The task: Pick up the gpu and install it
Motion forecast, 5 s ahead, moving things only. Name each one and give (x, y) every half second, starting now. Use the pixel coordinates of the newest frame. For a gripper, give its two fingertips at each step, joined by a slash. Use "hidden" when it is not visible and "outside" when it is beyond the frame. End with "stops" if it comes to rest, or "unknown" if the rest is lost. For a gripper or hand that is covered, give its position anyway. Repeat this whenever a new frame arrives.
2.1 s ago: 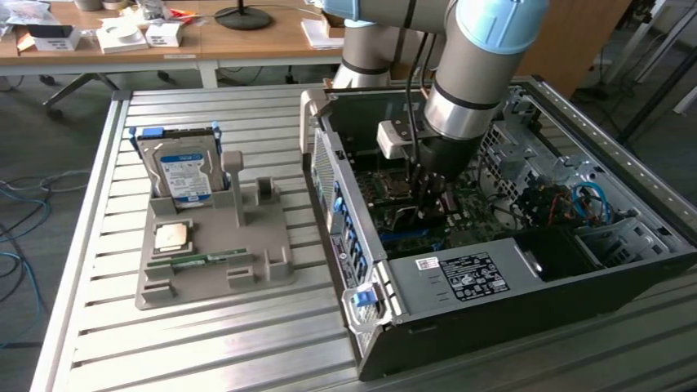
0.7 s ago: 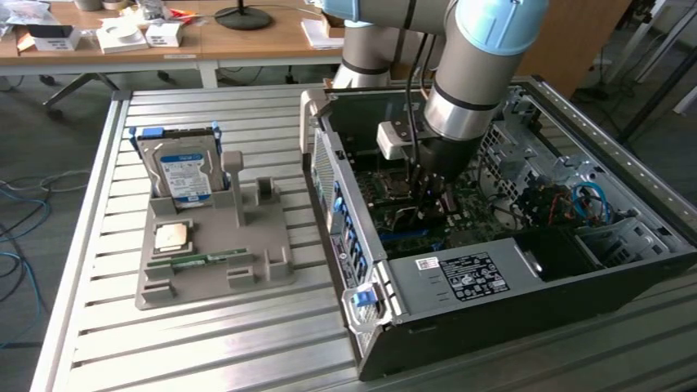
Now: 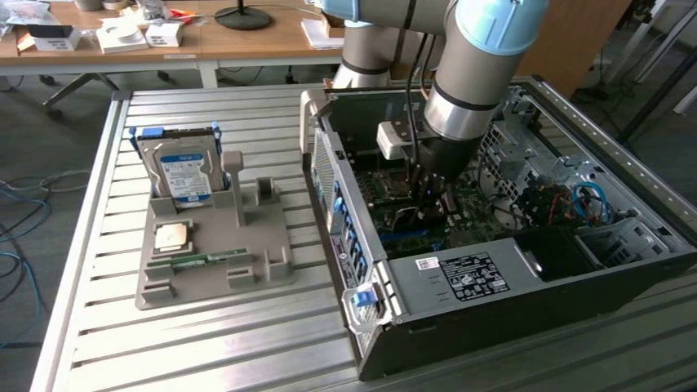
gripper: (413, 213)/(418, 222) (413, 213)/(418, 222) (414, 207)/(420, 220) (416, 200)/(423, 213) (419, 193)/(425, 206) (421, 186)/(428, 199) (423, 180)/(430, 193) (425, 174)/(432, 187) (427, 169)/(434, 182) stops

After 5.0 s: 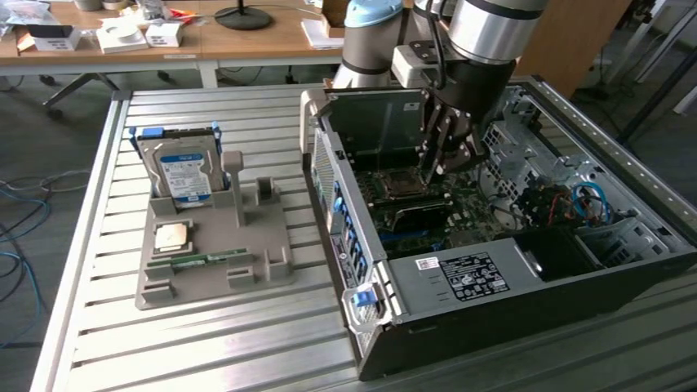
gripper: (427, 168)/(435, 181) (427, 168)/(434, 180) (430, 172)/(432, 176) (431, 174)/(431, 174) (431, 174)/(431, 174) (431, 174)/(431, 174) (430, 176)/(430, 177) (429, 179)/(429, 180) stops

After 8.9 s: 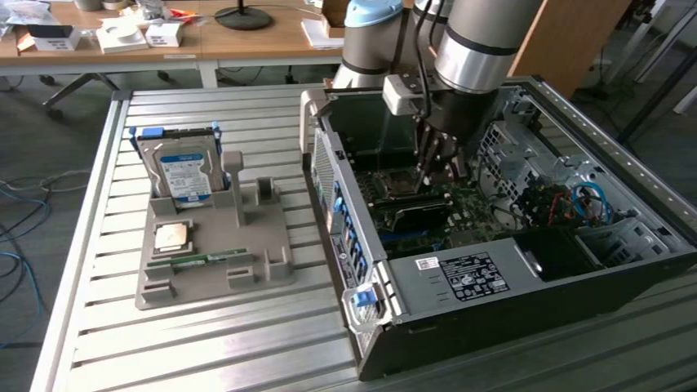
gripper: (422, 189)/(422, 190) (421, 192)/(421, 192) (420, 193)/(420, 193) (413, 194)/(414, 194) (412, 196)/(412, 196) stops

